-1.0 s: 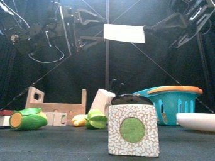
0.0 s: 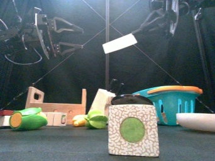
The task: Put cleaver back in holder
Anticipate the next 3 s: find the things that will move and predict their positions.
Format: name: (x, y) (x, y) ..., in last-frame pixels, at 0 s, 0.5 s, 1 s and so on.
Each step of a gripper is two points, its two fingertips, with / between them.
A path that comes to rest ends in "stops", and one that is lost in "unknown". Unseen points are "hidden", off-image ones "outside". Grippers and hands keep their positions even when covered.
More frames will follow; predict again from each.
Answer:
toy cleaver with white blade and black handle: (124, 41) (121, 52) (118, 63) (116, 75) (115, 78) (111, 82) (109, 85)
robot's left gripper: (76, 43)/(75, 30) (70, 46)/(69, 34) (65, 48)/(63, 36) (65, 49)/(61, 37) stops
robot's right gripper: (140, 28)/(141, 33) (131, 39)/(133, 42) (124, 45)/(126, 48) (121, 54)/(124, 56) (120, 58)/(123, 60) (116, 61)/(119, 63) (113, 63)/(120, 67)

